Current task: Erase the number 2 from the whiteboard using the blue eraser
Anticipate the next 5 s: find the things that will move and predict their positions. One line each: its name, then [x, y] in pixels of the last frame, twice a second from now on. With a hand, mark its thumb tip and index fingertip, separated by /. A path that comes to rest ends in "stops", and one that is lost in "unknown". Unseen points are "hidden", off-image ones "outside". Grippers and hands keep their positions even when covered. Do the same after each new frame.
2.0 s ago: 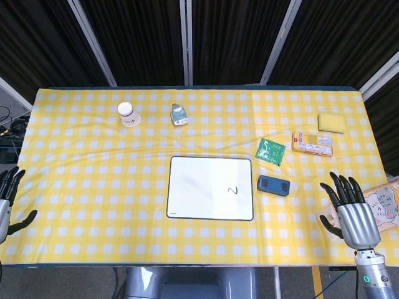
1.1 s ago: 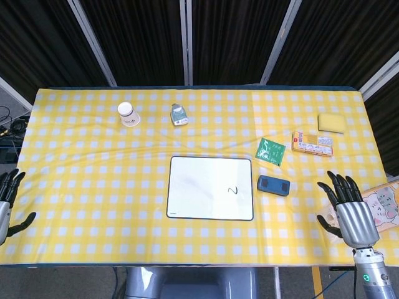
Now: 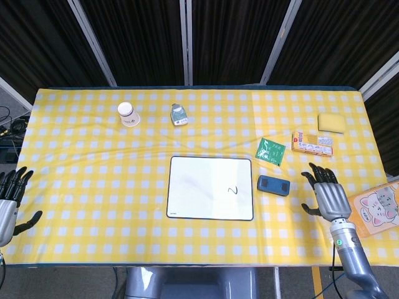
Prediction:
blue eraser: [274, 185] [274, 185] [274, 185] [274, 185] [274, 185] [274, 185] [272, 184] [265, 179] [242, 179] [219, 182] [210, 185]
left robot hand: [42, 211]/[33, 171] [42, 212]/[34, 171] [42, 212]/[35, 171] [45, 212]/[37, 172] [46, 211]/[40, 171] stops
right robot hand: [302, 204]/[302, 173] [287, 200]/[286, 174] [276, 198]/[275, 174] [267, 195]/[267, 171] [266, 193]/[268, 170] [264, 193]/[266, 171] [263, 190]/[265, 174] [255, 185]/[259, 168] [233, 186]/[236, 166] [209, 189]/[212, 170] [200, 190]/[203, 172]

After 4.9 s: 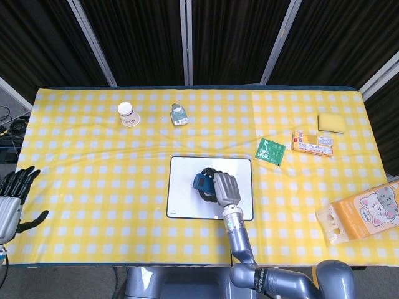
blue eraser: [209, 185] [213, 184] [233, 183] [218, 185] [210, 183] [233, 179] [236, 178] [258, 174] [263, 186] [267, 187] [268, 184]
left robot hand: [48, 211]/[40, 170] [49, 212]/[42, 171] [52, 212]/[46, 172] [53, 212]/[46, 171] [54, 212]/[47, 172] [53, 212]/[47, 172] [55, 213]/[49, 172] [54, 214]/[48, 173] [56, 215]/[51, 174] [54, 215]/[50, 175] [49, 216]/[42, 176]
right robot hand: [199, 191]/[202, 173] [203, 189]/[205, 172] [224, 188]/[227, 170] [208, 191]/[211, 173] [200, 189]/[203, 171] [223, 185]/[226, 167] [225, 184]/[228, 166] [248, 181]/[251, 163] [253, 192]/[255, 174] [263, 198]/[262, 171] [285, 201]/[288, 165]

